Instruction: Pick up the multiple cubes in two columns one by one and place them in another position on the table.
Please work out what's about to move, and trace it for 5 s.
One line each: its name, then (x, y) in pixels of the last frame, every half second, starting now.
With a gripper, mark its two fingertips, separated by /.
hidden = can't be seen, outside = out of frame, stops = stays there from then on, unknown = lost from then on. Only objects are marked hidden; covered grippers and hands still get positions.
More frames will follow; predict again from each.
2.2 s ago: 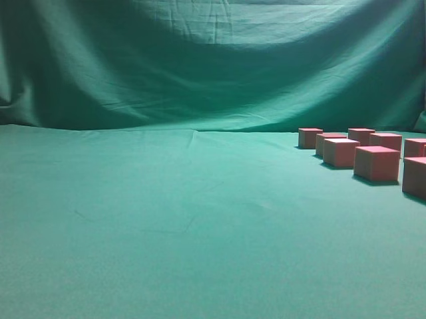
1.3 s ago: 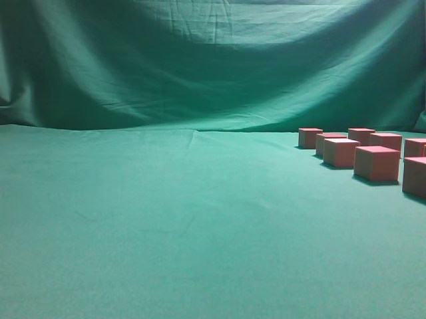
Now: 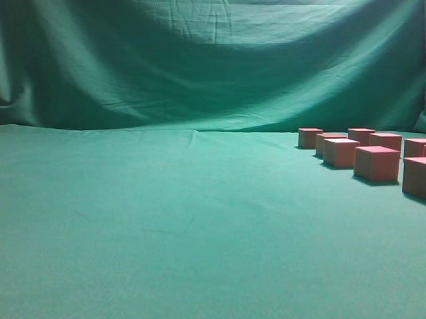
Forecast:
pink cube: (422, 178) (422, 178) (422, 178) (395, 141) (369, 105) (321, 96) (271, 125) (265, 147) (263, 152) stops
black robot gripper: outside outside (396, 139)/(425, 136) (369, 121)/(403, 117) (341, 104)/(379, 97) (296, 104)/(330, 98) (252, 132)/(277, 126) (244, 155)/(272, 147) (232, 141)/(271, 133) (222, 104)/(269, 99) outside

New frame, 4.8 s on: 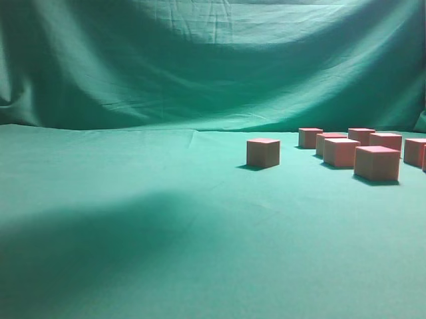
pink cube: hidden hidden hidden hidden hidden (347, 38) (253, 88) (219, 122) (225, 146) stops
black robot gripper: outside outside outside outside outside (329, 47)/(361, 40) (242, 99)/(260, 90) (212, 134)/(223, 125) (220, 159)/(229, 150) (216, 161)/(228, 151) (202, 126)/(225, 109)

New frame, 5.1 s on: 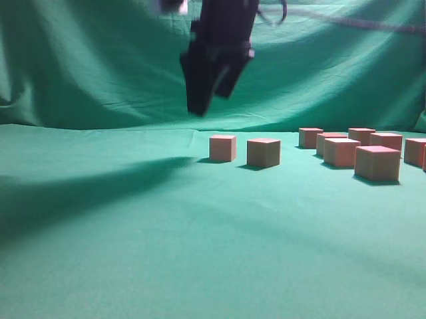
pink cube: (377, 163) (377, 163) (377, 163) (377, 163) (374, 156) (331, 115) (184, 62) (172, 128) (179, 147) (178, 150) (178, 150)
black robot gripper: (198, 115)/(224, 97) outside outside (361, 128)/(418, 126) (342, 157)/(392, 155) (308, 120)/(344, 117) (162, 66)/(199, 66) (154, 135)/(185, 134) (162, 153)/(190, 151) (152, 123)/(182, 123) (131, 46)/(162, 52)

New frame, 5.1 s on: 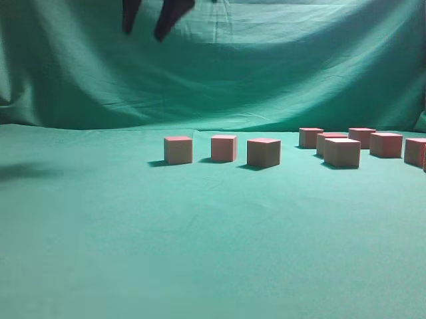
pink cube: (425, 159) (425, 159) (425, 159) (425, 159) (425, 159) (341, 130) (258, 102) (174, 73) (150, 133) (150, 149) (148, 153)
black robot gripper: (127, 33)/(159, 41) outside outside outside (425, 158)/(425, 157) (334, 132)/(347, 130) (242, 106)/(268, 103) (151, 79)/(190, 76) (131, 140)/(167, 142) (132, 156)/(165, 158) (125, 127)/(171, 129)

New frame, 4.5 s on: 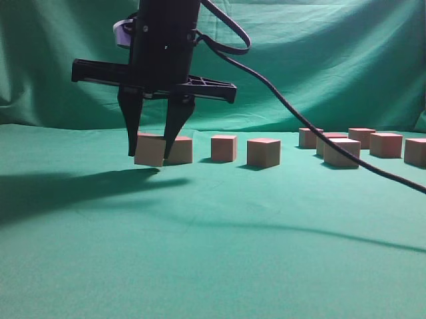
pink cube: (341, 153) (341, 153) (341, 153) (341, 153) (341, 153) (341, 153) (341, 153) (341, 146) (333, 77) (199, 109) (171, 144)
black robot gripper: (132, 156)/(165, 158) (125, 125)/(172, 127) (118, 95)/(178, 97) outside outside (338, 94)/(398, 91) (323, 147)/(372, 142) (324, 159)/(362, 155) (319, 89)/(349, 86) (183, 122)/(215, 120) (157, 158)/(188, 154)

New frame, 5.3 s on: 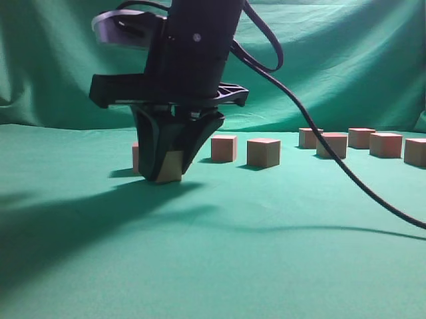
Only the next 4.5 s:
pink cube: (419, 152) (419, 152) (419, 152) (419, 152) (419, 152) (419, 152) (419, 152) (421, 134) (355, 125) (237, 123)
black robot gripper: (150, 180)/(181, 173) (143, 186)/(195, 172) (130, 122)/(203, 115) (141, 33)/(209, 34) outside outside (394, 148)/(425, 146) (406, 136)/(425, 135) (344, 132)/(363, 128) (224, 133)/(250, 124)

